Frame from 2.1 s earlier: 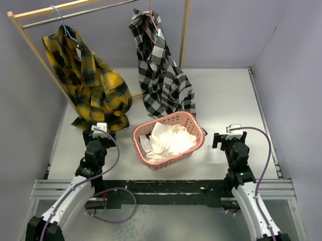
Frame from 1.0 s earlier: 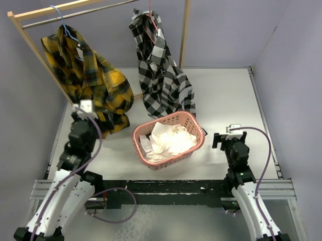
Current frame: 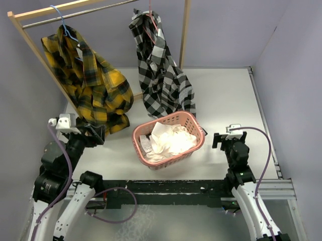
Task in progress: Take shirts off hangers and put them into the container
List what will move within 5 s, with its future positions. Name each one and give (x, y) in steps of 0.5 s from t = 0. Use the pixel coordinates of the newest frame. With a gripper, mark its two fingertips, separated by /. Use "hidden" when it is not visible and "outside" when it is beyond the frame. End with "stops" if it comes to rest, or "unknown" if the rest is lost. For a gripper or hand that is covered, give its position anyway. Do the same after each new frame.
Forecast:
robot's left gripper: (88, 124)/(105, 124) (98, 123)/(108, 124) (104, 122)/(113, 124) (106, 123)/(115, 125) (113, 117)/(113, 117) (114, 114)/(114, 114) (114, 115)/(114, 115) (114, 115)/(114, 115) (113, 115)/(113, 115) (110, 115)/(114, 116) (108, 115)/(117, 117)
robot's right gripper: (215, 135)/(232, 134) (215, 135)/(232, 134) (216, 135)/(233, 134) (213, 124)/(232, 121) (198, 79)/(206, 73) (190, 38)/(187, 40) (190, 37)/(178, 36) (190, 36)/(209, 28) (171, 57)/(171, 57) (182, 35)/(190, 31) (172, 53)/(178, 50)

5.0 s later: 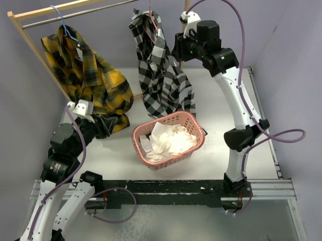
black and white checkered shirt: (163, 72) (163, 72) (163, 72) (174, 71) (186, 71) (196, 74) (199, 94) (203, 114) (205, 120) (212, 120) (211, 107)
pink hanger: (155, 31) (155, 31) (155, 31) (174, 33) (194, 35) (209, 40) (201, 63) (193, 86) (189, 95) (192, 91) (200, 78)
robot's left gripper: (108, 115)/(117, 117) (109, 115)/(117, 117) (109, 115)/(118, 117) (108, 114)/(118, 117) (114, 97)/(130, 104) (163, 67)/(175, 78) (168, 64)/(179, 80) (163, 72)/(172, 88) (169, 71)/(177, 85) (175, 78)/(175, 79) (177, 68)/(177, 69)
robot's right gripper: (172, 53)/(178, 51) (174, 49)/(182, 45) (163, 55)/(170, 51) (172, 51)/(172, 51) (188, 43)/(188, 43) (229, 78)/(229, 78) (227, 103)/(227, 103) (212, 117)/(212, 117) (208, 124)/(208, 124) (210, 120)/(219, 114) (230, 97)/(250, 93)

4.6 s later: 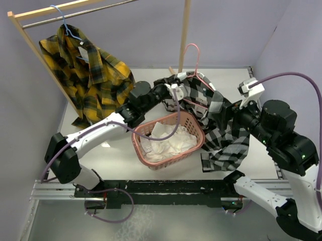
black and white checkered shirt: (214, 119) (210, 103) (209, 101) (209, 98) (210, 101) (218, 109) (218, 106) (209, 103) (201, 104) (197, 106) (200, 110)
pink hanger: (194, 89) (203, 74) (204, 73) (204, 72) (206, 76) (208, 84) (205, 82) (198, 81) (196, 82) (196, 86) (204, 95)
robot's left gripper: (176, 77)/(176, 77) (175, 64)/(175, 65) (176, 64)/(176, 65) (174, 62)/(174, 62) (176, 64)/(177, 64) (181, 65)/(181, 65) (173, 57)/(173, 57) (162, 56)/(163, 56) (165, 59)/(165, 59) (168, 62)/(168, 63) (182, 78)/(183, 78)
robot's right gripper: (213, 113)/(229, 105) (231, 97)/(251, 94) (215, 99)/(232, 96) (222, 100)/(222, 100) (256, 104)/(256, 104) (279, 104)/(279, 104) (282, 98)/(282, 98) (263, 104)/(275, 105) (255, 116)/(265, 114) (242, 114)/(251, 111) (234, 115)/(242, 112)

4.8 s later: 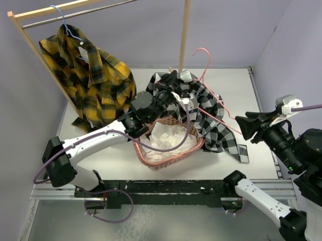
black and white checkered shirt: (200, 110) (199, 110) (199, 111) (201, 112) (206, 115) (203, 117) stops
pink hanger: (200, 93) (209, 96) (218, 99) (237, 101) (247, 100) (233, 88) (203, 58) (174, 29) (168, 26) (166, 27) (163, 28)
robot's left gripper: (177, 72)/(177, 72) (185, 77)/(185, 77) (187, 79)/(187, 80) (218, 64)/(220, 69) (180, 62)/(192, 78) (142, 79)/(156, 89) (141, 94)/(153, 103) (144, 99)/(155, 107) stops
robot's right gripper: (236, 114)/(244, 111) (227, 118)/(232, 115) (227, 116)/(227, 116) (253, 113)/(253, 113) (261, 116)/(261, 116) (237, 101)/(237, 101) (203, 59)/(203, 59) (186, 31)/(186, 31) (177, 33)/(182, 30) (208, 74)/(230, 70) (219, 106)/(236, 111)

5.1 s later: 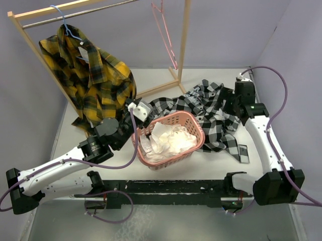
black and white checkered shirt: (203, 117) (203, 117) (203, 116) (206, 111) (217, 90) (228, 69) (222, 65) (203, 74) (185, 82) (178, 113) (176, 131)
robot's left gripper: (142, 98)/(154, 106) (142, 98)/(154, 106) (143, 98)/(154, 107) (143, 98)/(154, 107) (141, 97)/(152, 105) (139, 97)/(150, 104) (137, 96)/(148, 103) (131, 96)/(143, 102) (131, 95)/(142, 101) (127, 95)/(139, 100) (127, 94)/(139, 100)
robot's right gripper: (217, 106)/(234, 111) (207, 110)/(223, 115) (208, 115)/(212, 116) (222, 90)/(222, 90) (248, 43)/(248, 43) (258, 14)/(258, 14) (268, 7)/(268, 7) (230, 41)/(230, 41) (184, 50)/(184, 50) (181, 84)/(181, 84) (164, 121)/(164, 121)

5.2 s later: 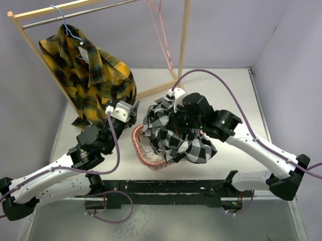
black and white checkered shirt: (176, 133) (173, 135) (170, 136) (171, 136) (170, 136) (167, 135) stops
robot's right gripper: (167, 127)/(167, 127) (166, 141)/(166, 141) (163, 143)/(163, 143) (162, 140)/(170, 135) (192, 127)/(192, 126) (203, 157)/(203, 157) (188, 156)/(188, 156) (178, 140)/(178, 140) (162, 145)/(162, 145) (160, 144)/(162, 143) (176, 127)/(179, 125)

